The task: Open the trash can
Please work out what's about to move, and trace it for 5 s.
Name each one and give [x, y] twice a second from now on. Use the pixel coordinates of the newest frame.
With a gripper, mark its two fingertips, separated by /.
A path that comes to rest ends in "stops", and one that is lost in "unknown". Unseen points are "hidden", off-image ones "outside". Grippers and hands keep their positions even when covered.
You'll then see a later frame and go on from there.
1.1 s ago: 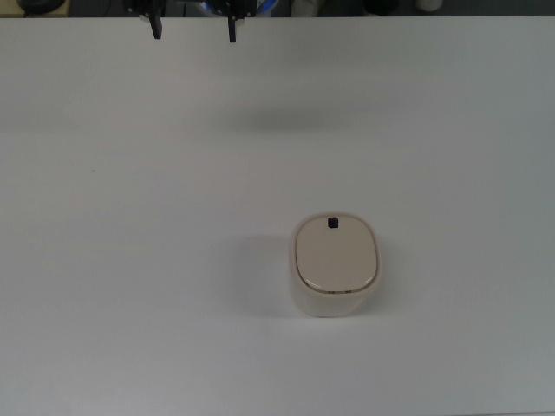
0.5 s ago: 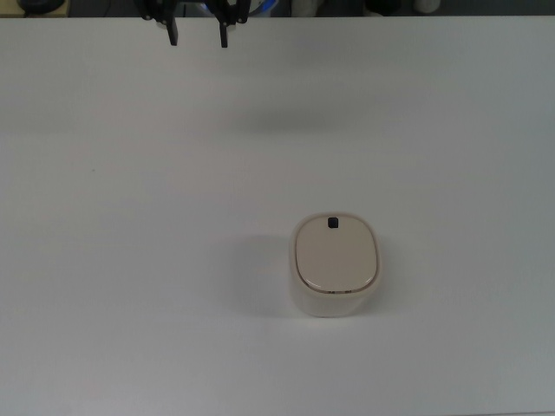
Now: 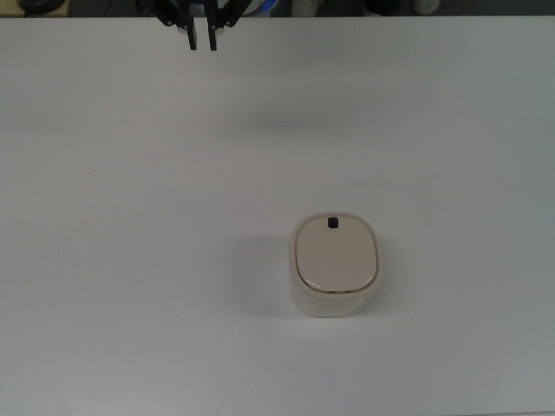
gripper: [195, 45]/[213, 46] [204, 46]/[204, 46] [218, 83]/[218, 83] [281, 172]/[281, 172] [315, 213]/[316, 213] [338, 225]/[339, 225] [342, 234]/[342, 234] [344, 233]/[344, 233] [333, 159]/[334, 159] [275, 56]/[276, 56] [231, 32]/[231, 32]

